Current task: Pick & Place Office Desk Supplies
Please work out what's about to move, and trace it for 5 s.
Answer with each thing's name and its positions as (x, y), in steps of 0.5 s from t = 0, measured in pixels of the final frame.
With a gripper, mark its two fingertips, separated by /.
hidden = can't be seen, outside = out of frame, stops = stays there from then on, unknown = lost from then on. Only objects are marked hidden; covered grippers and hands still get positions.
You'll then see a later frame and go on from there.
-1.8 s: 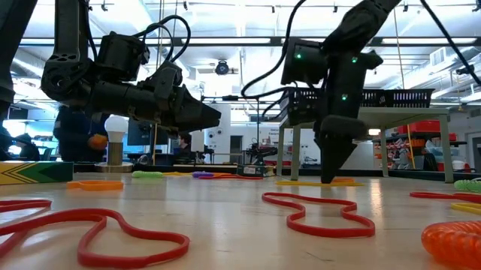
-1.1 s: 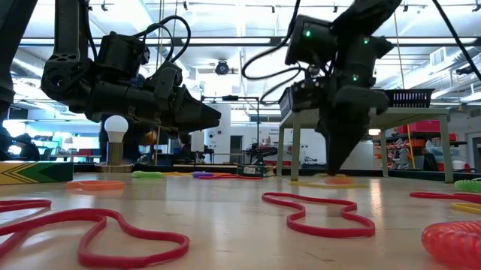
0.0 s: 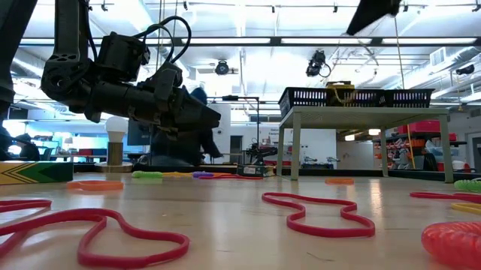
yellow rubber band: (355, 67) (386, 65) (392, 87) hidden hidden hidden hidden hidden hidden hidden hidden
robot's left gripper: (218, 124)/(219, 118) (218, 124)/(219, 118) (218, 124)/(219, 117) (218, 123)/(219, 117) (218, 125)/(219, 118) (221, 121)/(223, 115) (221, 122)/(223, 116) (222, 123)/(223, 117) (220, 118)/(219, 113) (99, 147)/(94, 141) outside
robot's right gripper: (349, 35)/(349, 35) (374, 32)/(374, 32) (388, 68)/(388, 68) (393, 84)/(397, 80) (385, 75)/(387, 74) (351, 81)/(351, 81) (389, 115)/(389, 116) (402, 176)/(400, 176) (358, 175)/(353, 173) (284, 121)/(284, 121) (286, 122)/(286, 122)

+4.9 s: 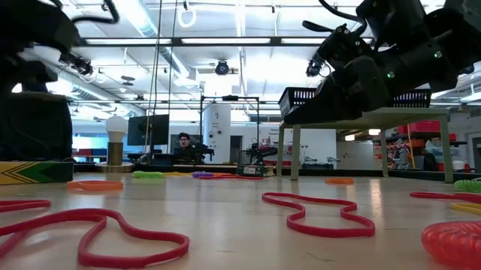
Crayola crayon box: (32, 173) (32, 173) (35, 170) (78, 156) (205, 129) (283, 117) (306, 163) (315, 182) (316, 182) (316, 182) (298, 180)
robot's left gripper: outside outside outside (45, 137)/(45, 137) (220, 90)/(220, 90) (272, 75)/(272, 75) (296, 72)/(296, 72) (292, 83)/(292, 82) (266, 129)/(268, 123) (252, 123)/(252, 122) (231, 92)/(231, 92)
robot's right gripper: (285, 120)/(285, 120) (287, 123)/(287, 123) (287, 123)/(287, 123) (287, 123)/(287, 123) (287, 123)/(287, 123) (306, 140)/(305, 141) (324, 110)/(333, 115) (315, 96)/(325, 111) (367, 141)/(387, 162) (353, 183)/(375, 197) (349, 187)/(350, 188)

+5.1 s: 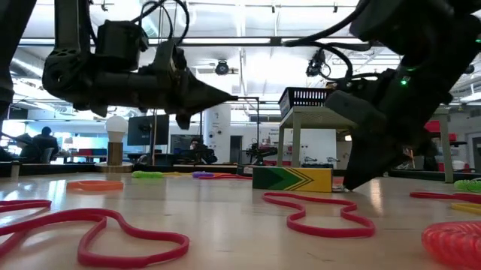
Crayola crayon box: (294, 179) (292, 179) (292, 179) (285, 179) (284, 178) (284, 177) (275, 178) (274, 178) (271, 175) (272, 164) (275, 154)
robot's left gripper: (229, 99)/(229, 98) (231, 128)/(232, 126) (235, 124)/(235, 123) (235, 125)/(235, 124) (235, 125)/(235, 124) (233, 132)/(233, 123) (228, 145)/(230, 133) (228, 147)/(228, 135) (228, 147)/(228, 135) (228, 146)/(229, 132) (250, 153)/(252, 136)
robot's right gripper: (346, 187)/(347, 187) (342, 170)/(353, 174) (332, 176)/(343, 181) (325, 184)/(336, 189) (328, 187)/(329, 187) (321, 177)/(321, 177) (297, 160)/(297, 160) (295, 163)/(311, 171) (291, 171)/(293, 172) (287, 141)/(288, 141) (284, 120)/(284, 120)

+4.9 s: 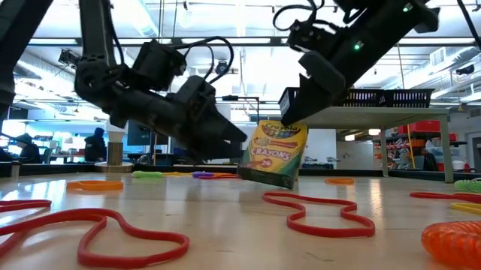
Crayola crayon box: (274, 154) (282, 154) (286, 152) (286, 151) (287, 150) (289, 150) (298, 78) (312, 68) (328, 78) (343, 88) (344, 90)
robot's left gripper: (243, 154)/(245, 139) (270, 157)/(272, 141) (272, 152)/(273, 147) (274, 150)/(275, 147) (274, 151)/(275, 148) (270, 155)/(270, 150) (241, 145)/(240, 139) stops
robot's right gripper: (283, 122)/(283, 122) (284, 115)/(284, 115) (284, 107)/(287, 108) (279, 87)/(284, 98) (281, 118)/(280, 125) (285, 120)/(283, 125) (300, 59)/(298, 64) (328, 28)/(327, 29) (342, 67)/(339, 67) (341, 81)/(339, 81) (341, 82)/(338, 81)

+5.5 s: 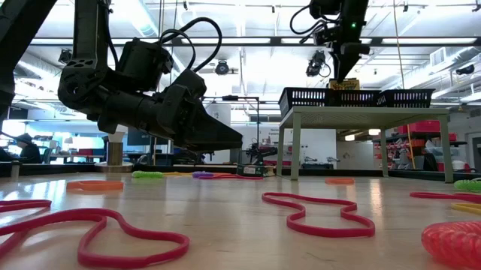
robot's right gripper: (340, 82)/(337, 80) (338, 80)/(335, 78) (353, 77)/(352, 77) (349, 107)/(349, 107) (349, 112)/(349, 112) (347, 111)/(347, 111) (346, 108)/(346, 107) (349, 84)/(349, 83) (333, 63)/(333, 63) (363, 93)/(363, 94) (468, 163)/(473, 168)

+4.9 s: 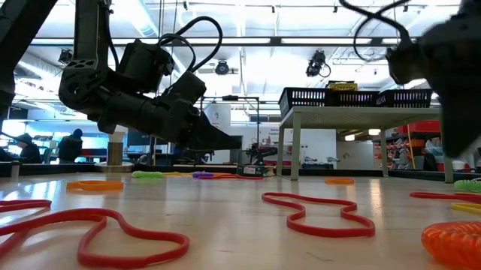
red rubber band: (453, 197) (453, 197) (442, 186) (391, 135) (358, 90) (358, 62) (382, 70) (392, 87) hidden hidden hidden
robot's right gripper: (448, 153)/(452, 158) outside outside (402, 108)/(402, 108) (352, 73)/(352, 73) (362, 50)/(362, 50) (389, 59)/(389, 59) (394, 79)/(394, 79) (391, 87)/(393, 85) (402, 76)/(405, 74) (385, 57)/(386, 57)

